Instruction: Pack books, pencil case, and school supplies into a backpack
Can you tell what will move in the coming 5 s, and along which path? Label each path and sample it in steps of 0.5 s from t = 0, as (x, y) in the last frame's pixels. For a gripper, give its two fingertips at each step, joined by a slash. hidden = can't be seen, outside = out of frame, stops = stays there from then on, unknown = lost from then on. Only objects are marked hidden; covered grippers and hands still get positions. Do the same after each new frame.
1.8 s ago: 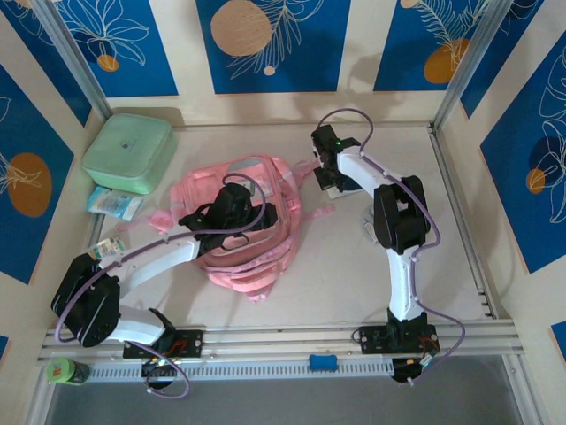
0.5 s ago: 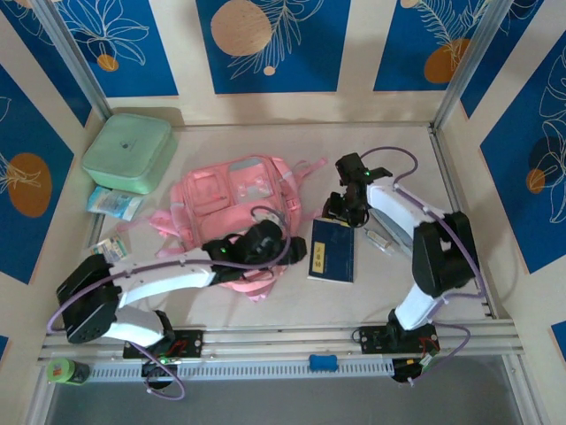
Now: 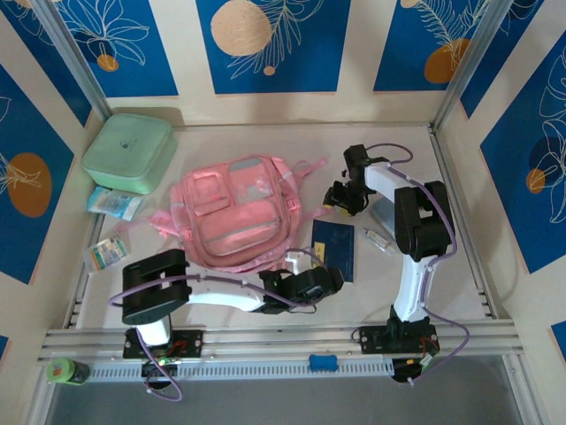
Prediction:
dark blue book with yellow label: (332, 251) (331, 252) (330, 257) (328, 262) (327, 267) (337, 263) (333, 255) (334, 256) (336, 257) (333, 259) (331, 261)
left gripper: (330, 272)/(328, 279) (323, 262)/(324, 267) (318, 264)/(319, 269) (313, 267)/(314, 271) (308, 269)/(309, 274) (327, 244)/(328, 249) (314, 220)/(316, 224) (319, 241)/(321, 246) (325, 263)/(326, 267) (319, 259)/(321, 264) (316, 255)/(317, 259)
right gripper: (324, 205)/(346, 213) (330, 218)/(351, 228) (333, 227)/(355, 238) (335, 236)/(358, 248) (338, 245)/(362, 259) (349, 258)/(373, 274) (336, 267)/(357, 285) (340, 247)/(360, 264) (343, 226)/(363, 243) (338, 246)/(362, 260) (335, 255)/(358, 267)

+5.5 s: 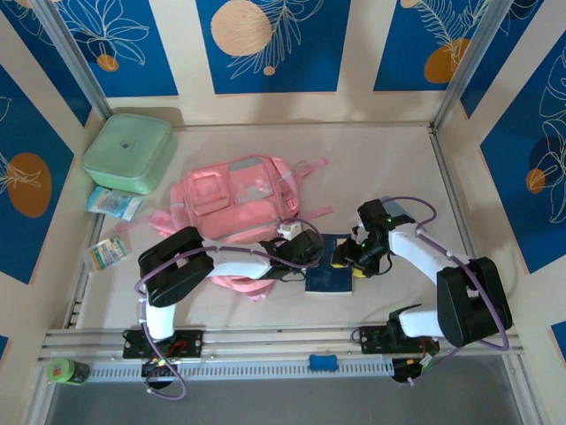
dark blue book with yellow label: (329, 263) (328, 262) (332, 253) (310, 231) (284, 212) (283, 206) (289, 199) (287, 199) (300, 203) (320, 212) (327, 216)
left gripper: (312, 251)/(314, 255) (312, 249)/(314, 256) (321, 243)/(320, 255) (302, 233)/(298, 247) (278, 224)/(273, 236) (278, 220)/(275, 224) (284, 214)/(281, 218) (279, 216)/(275, 223) (270, 229)/(264, 243) (262, 246)/(255, 261) (264, 249)/(260, 260)
right gripper: (333, 265)/(355, 274) (338, 262)/(350, 268) (344, 253)/(348, 256) (324, 232)/(326, 236) (302, 215)/(304, 218) (301, 212)/(306, 219) (298, 211)/(309, 226) (302, 215)/(307, 220) (313, 218)/(316, 221) (331, 226)/(333, 229) (336, 230)/(338, 232)

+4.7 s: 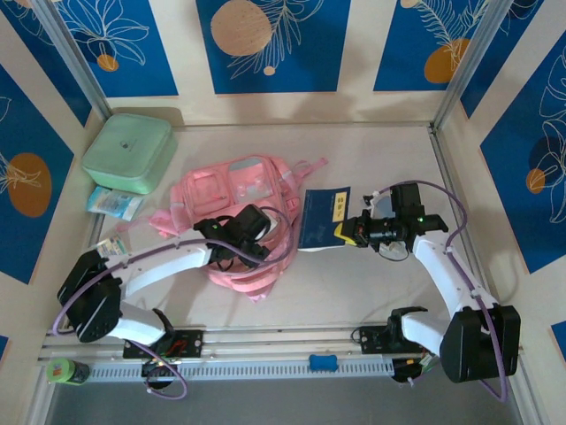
dark blue book with yellow label: (325, 218) (328, 214) (331, 218) (293, 226) (271, 213) (267, 209) (269, 203) hidden hidden hidden hidden
pink backpack: (239, 220) (239, 218) (244, 214) (253, 216) stops
left gripper: (264, 249)/(256, 267) (265, 249)/(262, 256) (269, 220)/(267, 224) (270, 203)/(268, 207) (270, 199)/(268, 204) (270, 199)/(268, 204) (273, 202)/(271, 206) (258, 214)/(253, 228) (236, 220)/(232, 237) (213, 225)/(210, 240) (208, 231)/(207, 237)
right gripper: (334, 232)/(336, 235) (337, 228)/(339, 231) (340, 231)/(342, 234) (303, 236)/(305, 238) (289, 221)/(298, 228) (286, 241)/(291, 245) (296, 231)/(299, 235) (309, 237)/(311, 242) (298, 252)/(304, 258) (280, 267)/(291, 275) (280, 272)/(286, 276)

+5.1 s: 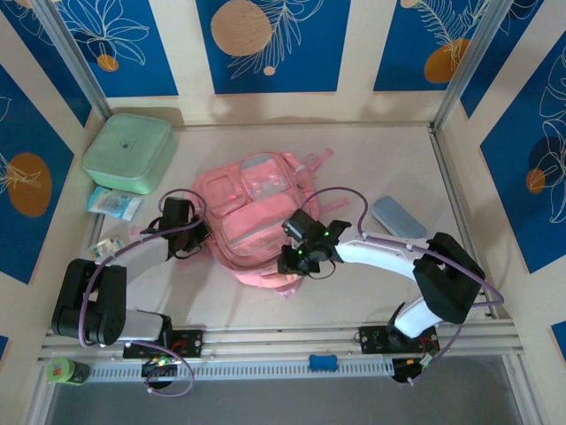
pink backpack: (256, 217) (254, 198) (249, 197) (254, 197) (254, 197) (253, 197) (253, 197) (253, 197) (268, 200) (275, 200) (275, 200)
left gripper: (208, 232)/(207, 236) (222, 236)/(221, 239) (237, 242)/(236, 245) (244, 242)/(243, 245) (244, 242)/(243, 245) (243, 241)/(242, 245) (242, 241)/(241, 244) (234, 236)/(233, 240) (229, 220)/(228, 224) (238, 215)/(236, 228) (256, 236)/(251, 248)
right gripper: (280, 273)/(286, 275) (303, 221)/(313, 228) (290, 220)/(297, 228) (258, 261)/(264, 268) (256, 259)/(259, 263) (256, 259)/(259, 263) (256, 259)/(258, 262) (286, 255)/(288, 258) (279, 259)/(281, 262) (272, 259)/(274, 262) (272, 259)/(274, 262)

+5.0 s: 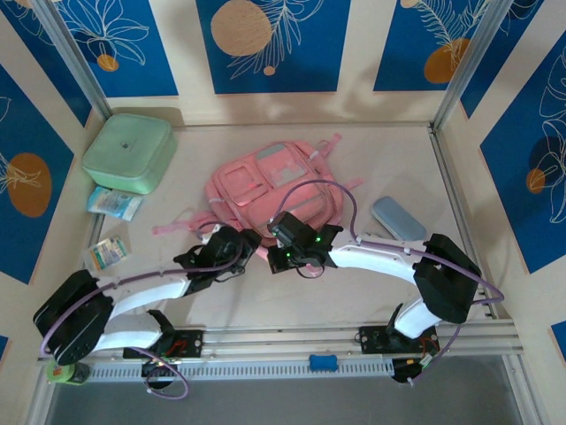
pink backpack: (275, 200) (274, 200) (269, 202) (264, 204) (262, 204) (262, 204) (258, 205) (254, 206) (251, 207) stops
left gripper: (256, 236)/(251, 248) (251, 240)/(250, 244) (238, 232)/(237, 236) (219, 216)/(218, 223) (248, 230)/(243, 241) (251, 241)/(247, 251) (235, 244)/(232, 252) (219, 247)/(218, 253) (208, 249)/(208, 253) (206, 247)/(205, 252) (205, 241)/(203, 249)
right gripper: (272, 259)/(274, 262) (273, 259)/(276, 262) (280, 259)/(283, 262) (280, 256)/(283, 259) (277, 257)/(279, 259) (277, 258)/(279, 260) (282, 254)/(285, 256) (288, 249)/(290, 252) (296, 240)/(298, 243) (306, 225)/(308, 228) (308, 224)/(311, 228)

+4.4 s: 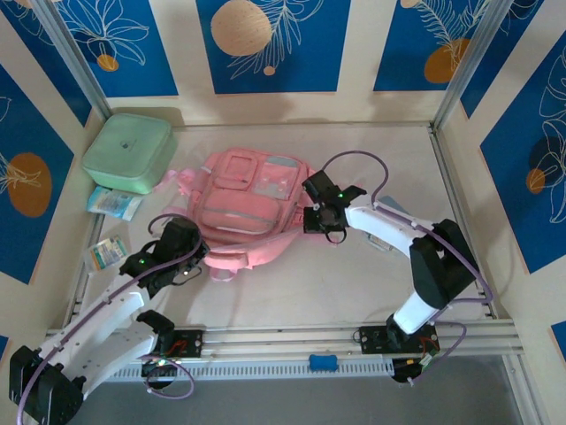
pink backpack: (250, 207) (251, 210) (251, 213) (251, 214) (250, 214) (249, 214) (246, 217) (244, 224) (243, 226) (247, 222) (252, 211)
left gripper: (206, 249)/(205, 253) (205, 242)/(203, 250) (204, 236)/(201, 246) (223, 235)/(220, 247) (256, 239)/(253, 250) (257, 234)/(253, 245) (239, 221)/(236, 231) (237, 195)/(235, 207) (281, 240)/(277, 251) (279, 249)/(276, 259) (272, 236)/(269, 245)
right gripper: (305, 226)/(308, 228) (307, 224)/(310, 228) (310, 223)/(313, 227) (305, 215)/(313, 220) (295, 202)/(310, 210) (292, 199)/(308, 207) (293, 206)/(306, 213) (289, 214)/(299, 223) (288, 214)/(298, 225) (293, 217)/(302, 228) (291, 218)/(300, 229)

